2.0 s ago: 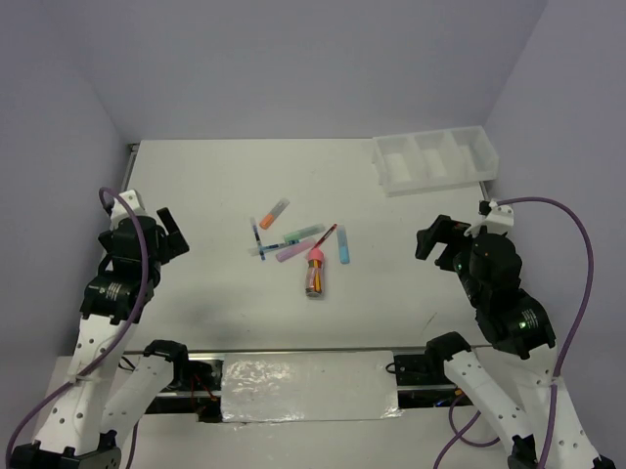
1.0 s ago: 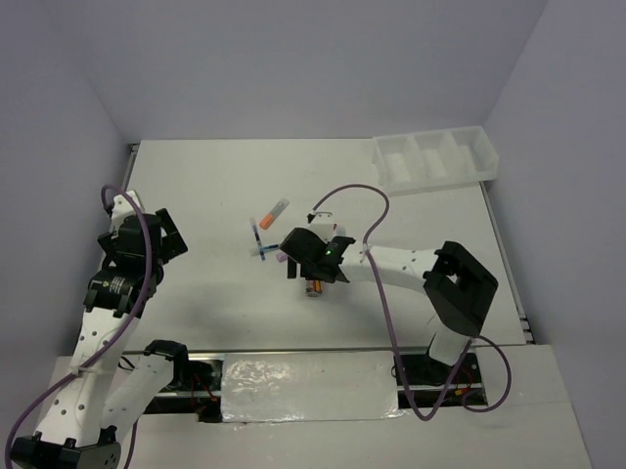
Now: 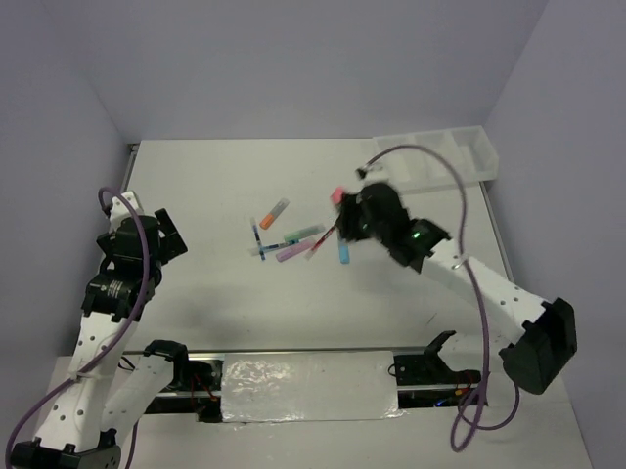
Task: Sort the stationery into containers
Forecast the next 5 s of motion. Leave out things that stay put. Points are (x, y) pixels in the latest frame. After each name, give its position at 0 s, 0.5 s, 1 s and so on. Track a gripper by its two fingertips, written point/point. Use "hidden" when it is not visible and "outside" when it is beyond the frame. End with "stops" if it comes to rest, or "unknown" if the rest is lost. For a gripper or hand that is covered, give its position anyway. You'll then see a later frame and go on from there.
pink-capped tube of pencils: (342, 212) hidden hidden hidden hidden hidden (474, 156) (474, 156) (474, 156) hidden hidden
blue highlighter: (342, 244) (342, 244) (342, 244) (342, 244) (342, 244) (342, 244) (342, 244) (343, 244) (377, 213) (428, 138) (426, 162)
robot's left gripper: (136, 251)/(172, 235) (148, 250)/(184, 237) (163, 251)/(199, 241) (166, 252)/(201, 244) (165, 252)/(201, 244) (162, 250)/(198, 241) (156, 249)/(193, 239) (156, 248)/(193, 238) (160, 247)/(197, 238) (163, 246)/(199, 238) (166, 246)/(202, 239)
robot's right gripper: (338, 223)/(356, 220) (429, 130)/(446, 125) (471, 126)/(487, 119) (469, 132)/(484, 125) (460, 141)/(486, 132) (407, 109)/(440, 107) (336, 243)/(362, 241) (339, 253)/(357, 252) (374, 219)/(381, 219) (424, 142)/(431, 143) (420, 143)/(448, 146)

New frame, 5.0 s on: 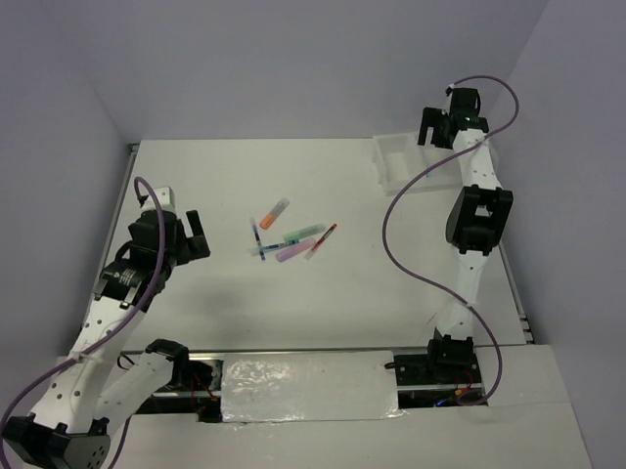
orange highlighter: (274, 213) (274, 213) (274, 213) (274, 213) (282, 209) (323, 181) (421, 159) (434, 155) (437, 163) hidden hidden
robot's left gripper: (166, 246)/(202, 239) (165, 247)/(201, 239) (166, 247)/(202, 239) (166, 246)/(202, 238) (165, 245)/(201, 237) (169, 243)/(204, 236) (221, 200)/(255, 197) (268, 175)/(297, 186) (291, 198)/(309, 214) (303, 221)/(315, 233) (307, 223)/(310, 225)
robot's right gripper: (420, 143)/(448, 146) (283, 202)/(312, 193) (270, 191)/(299, 191) (267, 212)/(289, 210) (281, 208)/(288, 208) (323, 163)/(330, 165) (431, 143)/(438, 144) (428, 141)/(438, 142) (414, 147)/(442, 152) (369, 175)/(396, 174) (369, 171)/(397, 170)

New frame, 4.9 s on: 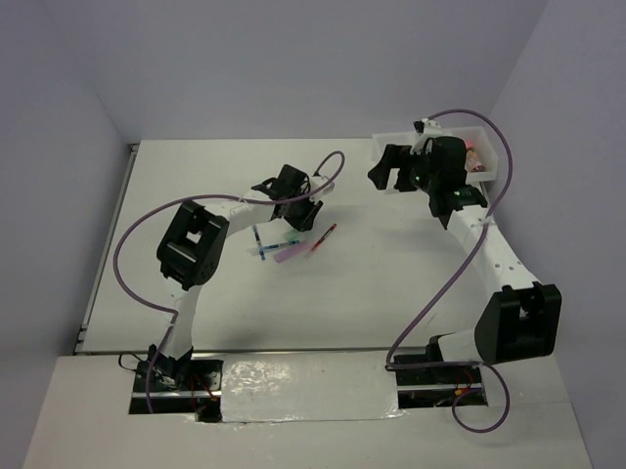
green highlighter: (302, 230) (309, 219) (327, 192) (328, 186) (377, 149) (434, 132) (428, 159) hidden hidden hidden (427, 162)
purple highlighter: (293, 251) (293, 251) (293, 251) (293, 251) (293, 251) (293, 251) (293, 251) (293, 251) (294, 252) (296, 256) (314, 239)
robot's left gripper: (306, 223)/(311, 228) (312, 206)/(317, 208) (331, 180)/(336, 180) (330, 179)/(334, 178) (297, 150)/(324, 139) (272, 217)/(304, 217) (267, 218)/(298, 224) (290, 235)/(308, 245) (287, 247)/(301, 256) (290, 252)/(298, 257) (312, 233)/(320, 238)
robot's right gripper: (369, 174)/(397, 172) (351, 199)/(371, 200) (328, 199)/(342, 198) (326, 195)/(327, 195) (364, 173)/(367, 174) (433, 138)/(437, 139) (426, 145)/(451, 150) (369, 160)/(396, 160) (358, 189)/(384, 186) (364, 184)/(391, 178) (329, 214)/(349, 221)

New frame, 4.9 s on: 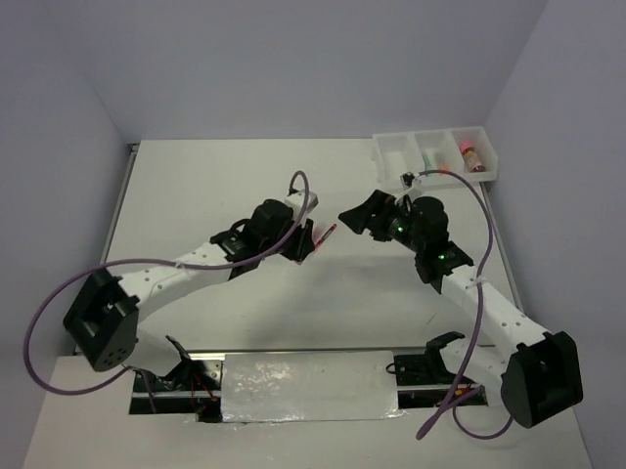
purple highlighter: (309, 244) (328, 224) (375, 175) (427, 133) hidden hidden (434, 162) (434, 162) hidden (434, 162) hidden
red pen: (321, 241) (321, 241) (321, 241) (321, 241) (321, 241) (321, 241) (321, 241) (324, 240) (379, 174) (404, 143) (400, 156)
robot's left gripper: (305, 242)/(313, 246) (320, 235)/(328, 240) (272, 218)/(304, 221) (267, 227)/(298, 234) (305, 219)/(330, 232) (289, 220)/(317, 227) (194, 219)/(230, 207) (191, 234)/(229, 227) (213, 241)/(248, 248) (211, 248)/(246, 254) (208, 246)/(243, 252)
robot's right gripper: (340, 214)/(360, 219) (322, 222)/(327, 224) (379, 136)/(383, 137) (427, 121)/(431, 121) (426, 128)/(454, 132) (356, 173)/(387, 179) (312, 229)/(338, 234) (326, 235)/(326, 235) (370, 174)/(370, 174) (410, 124)/(410, 124) (396, 143)/(408, 146)

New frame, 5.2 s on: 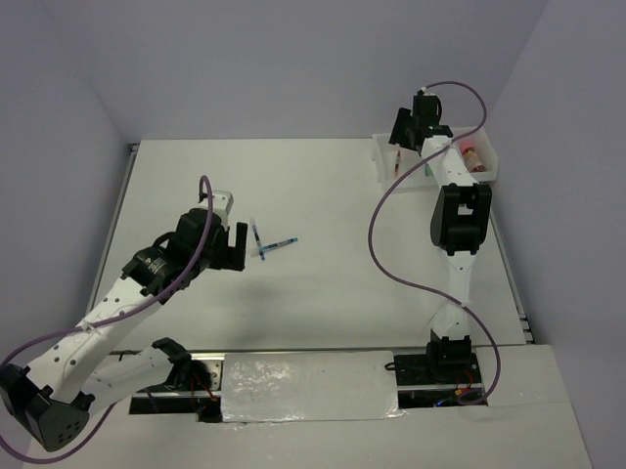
blue pen: (274, 246) (274, 246) (274, 246) (274, 246) (281, 249) (306, 236) (389, 158) (404, 148) (404, 157) hidden (404, 162)
blue pen: (257, 238) (257, 238) (257, 238) (257, 238) (257, 238) (257, 238) (257, 238) (257, 238) (257, 238) (271, 238) (300, 242)
robot's left gripper: (209, 245)/(244, 252) (158, 241)/(195, 233) (155, 240)/(191, 231) (161, 238)/(197, 229) (160, 238)/(196, 229) (162, 238)/(199, 229) (189, 236)/(222, 226) (221, 231)/(250, 220) (240, 233)/(267, 224) (262, 234)/(262, 234) (306, 233)/(306, 233)
robot's right gripper: (392, 140)/(409, 145) (287, 194)/(318, 192) (260, 226)/(286, 235) (266, 234)/(287, 245) (279, 242)/(285, 246) (306, 239)/(306, 239) (398, 142)/(398, 142) (403, 141)/(406, 142) (386, 140)/(412, 146) (345, 154)/(373, 156) (307, 223)/(327, 225)

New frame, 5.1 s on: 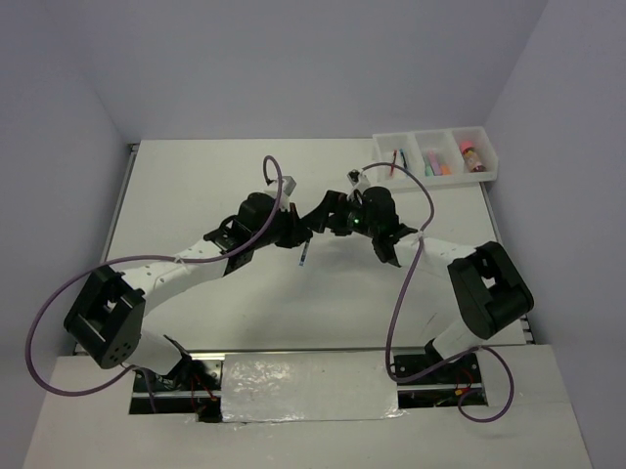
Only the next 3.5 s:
blue pen: (307, 242) (314, 235) (393, 149) (405, 142) (399, 163) stops
robot's left gripper: (310, 232)/(310, 232) (297, 230)/(323, 233) (267, 229)/(298, 232) (251, 235)/(283, 241) (216, 230)/(252, 234) (133, 205)/(169, 189) (130, 238)/(166, 221) (135, 240)/(171, 224)
robot's right gripper: (302, 219)/(321, 221) (305, 214)/(307, 215) (406, 117)/(408, 118) (406, 117)/(408, 118) (396, 120)/(423, 127) (436, 139)/(474, 145) (425, 218)/(463, 217) (418, 224)/(454, 222)

